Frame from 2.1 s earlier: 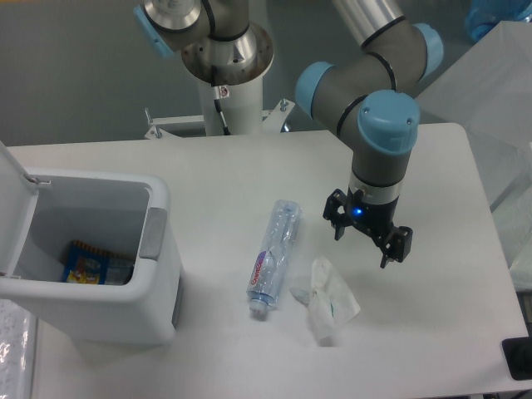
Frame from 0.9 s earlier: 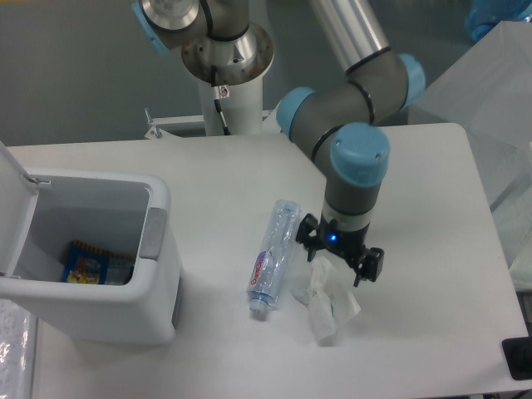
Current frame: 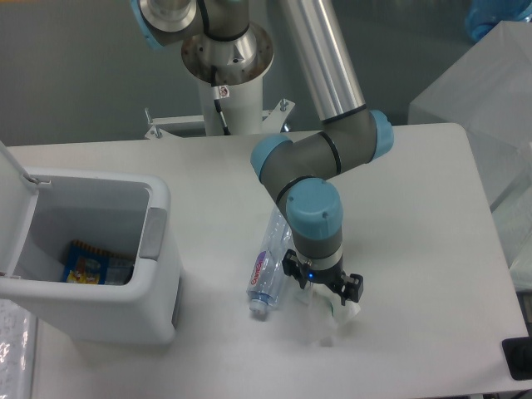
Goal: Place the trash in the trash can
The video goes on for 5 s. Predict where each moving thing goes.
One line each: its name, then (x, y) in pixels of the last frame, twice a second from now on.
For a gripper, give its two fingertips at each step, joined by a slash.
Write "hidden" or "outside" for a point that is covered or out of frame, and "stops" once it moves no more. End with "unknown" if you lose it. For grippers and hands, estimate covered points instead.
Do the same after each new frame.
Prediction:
crumpled white plastic wrapper: (330, 303) (341, 325) (352, 330) (335, 341) (262, 320) (169, 278) (95, 259) (89, 270) (117, 278) stops
gripper: (348, 301)/(306, 284) (328, 300)/(328, 300) (333, 304)/(333, 304) (319, 317)/(319, 317) (247, 294)/(247, 294) (165, 250)/(165, 250) (91, 221)/(90, 220) (98, 231)/(49, 194) (171, 242)/(114, 209) (275, 299)/(214, 274) (303, 318)/(249, 302)

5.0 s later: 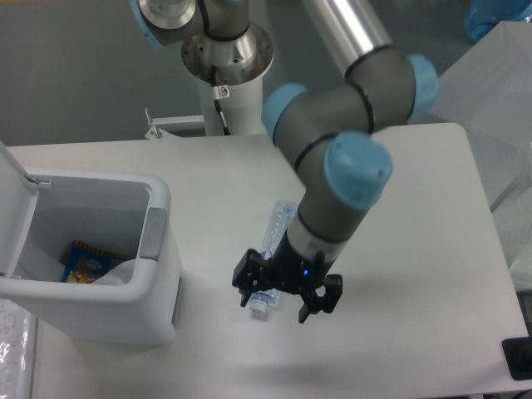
clear plastic bottle: (274, 257) (274, 257) (274, 257) (274, 257) (275, 257) (276, 259) (281, 271) (285, 283) (264, 291) (215, 270) (151, 221)
gripper: (303, 318)/(249, 302) (292, 324)/(243, 311) (289, 322)/(243, 309) (280, 319)/(243, 308) (272, 311)/(246, 303) (259, 306)/(259, 306) (270, 317)/(270, 317) (279, 320)/(279, 320) (258, 319)/(258, 319) (208, 288)/(208, 288) (135, 215)/(135, 215)

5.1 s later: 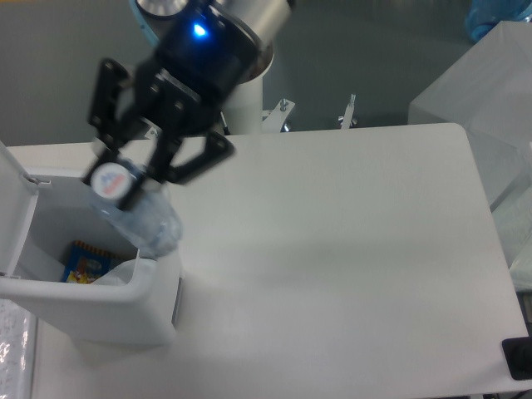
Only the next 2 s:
clear plastic bottle: (136, 210) (82, 203) (75, 224) (108, 264) (111, 260)
gripper: (113, 197)/(113, 197) (27, 172)/(27, 172) (28, 214)/(9, 194) (85, 232)/(26, 176) (264, 261)/(199, 220)

